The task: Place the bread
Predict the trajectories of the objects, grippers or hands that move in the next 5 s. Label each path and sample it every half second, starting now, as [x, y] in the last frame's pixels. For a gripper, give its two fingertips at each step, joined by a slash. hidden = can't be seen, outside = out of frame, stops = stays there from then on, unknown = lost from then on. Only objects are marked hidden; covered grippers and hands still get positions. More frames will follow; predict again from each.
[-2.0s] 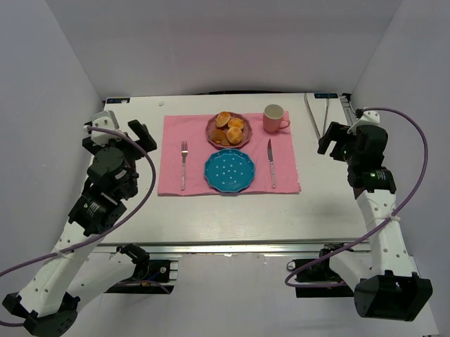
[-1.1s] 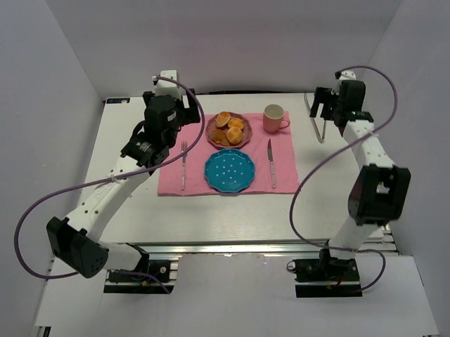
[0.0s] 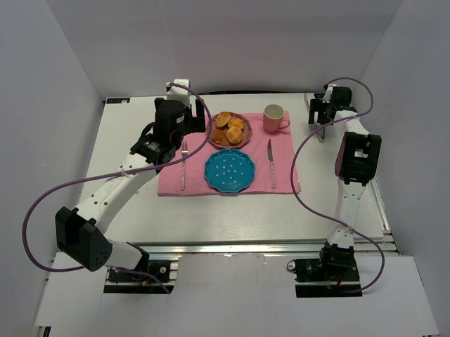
metal tongs: [319, 114] [319, 115] [319, 115] [323, 104] [317, 97] [284, 110] [246, 136] [241, 138] [241, 139] [243, 144] [241, 157]
round golden bun: [235, 136] [235, 136] [235, 136] [235, 136] [235, 136] [235, 136] [235, 136] [235, 136] [235, 136] [235, 136] [230, 149]
robot's left gripper: [175, 113]/[201, 114] [174, 114]/[199, 116] [173, 115]/[198, 117] [171, 116]/[196, 118] [165, 117]/[191, 118] [172, 128]/[197, 127] [167, 134]/[191, 133] [166, 144]/[191, 143] [167, 149]/[191, 148] stops
robot's right gripper: [310, 121]/[328, 121] [310, 119]/[328, 120] [312, 121]/[327, 122] [314, 120]/[326, 122] [331, 89]/[346, 91] [268, 122]/[281, 120] [239, 143]/[252, 142] [239, 143]/[251, 142] [238, 147]/[250, 147] [242, 149]/[249, 148] [244, 151]/[250, 150]

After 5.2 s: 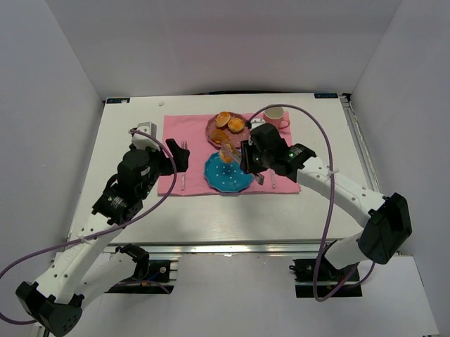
metal tongs: [240, 163] [234, 176] [233, 175] [233, 170] [231, 143] [227, 125] [228, 135] [230, 143] [235, 143] [252, 149] [255, 175]
round golden bun: [228, 154] [221, 170] stops
brown bread slice: [220, 137] [220, 137] [220, 137] [220, 137] [220, 137] [220, 137] [221, 136] [222, 135] [226, 133] [241, 131] [242, 161]
robot's left gripper: [164, 152]/[188, 150] [162, 153]/[186, 152] [163, 156]/[186, 154] [162, 156]/[186, 154] [163, 157]/[186, 156] [163, 158]/[187, 157] [164, 159]/[187, 158] [164, 159]/[187, 158] [164, 159]/[187, 158] [167, 160]/[190, 159] [170, 162]/[192, 160]
robot's right gripper: [241, 166]/[247, 165] [234, 181]/[240, 179] [230, 183]/[242, 179] [231, 179]/[244, 175] [224, 134]/[237, 131] [224, 135]/[235, 132] [227, 143]/[238, 140] [229, 151]/[236, 149] [231, 144]/[237, 142] [256, 160]/[263, 158] [254, 181]/[260, 179]

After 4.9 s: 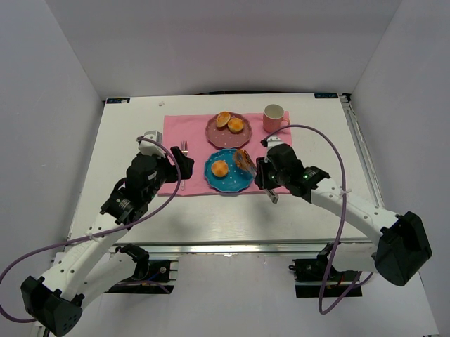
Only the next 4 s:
metal tongs: [255, 176] [254, 173] [253, 171] [269, 151] [317, 105] [321, 107] [319, 116] [318, 122] [318, 122]
brown bread slice: [243, 160] [241, 164] [239, 167] stops
robot's right gripper: [256, 181]/[262, 179] [250, 184]/[258, 182] [248, 182]/[259, 179] [262, 158]/[274, 156] [315, 108]/[326, 109] [316, 114]/[326, 115] [310, 128]/[326, 129] [317, 117]/[337, 121] [299, 157]/[319, 160]

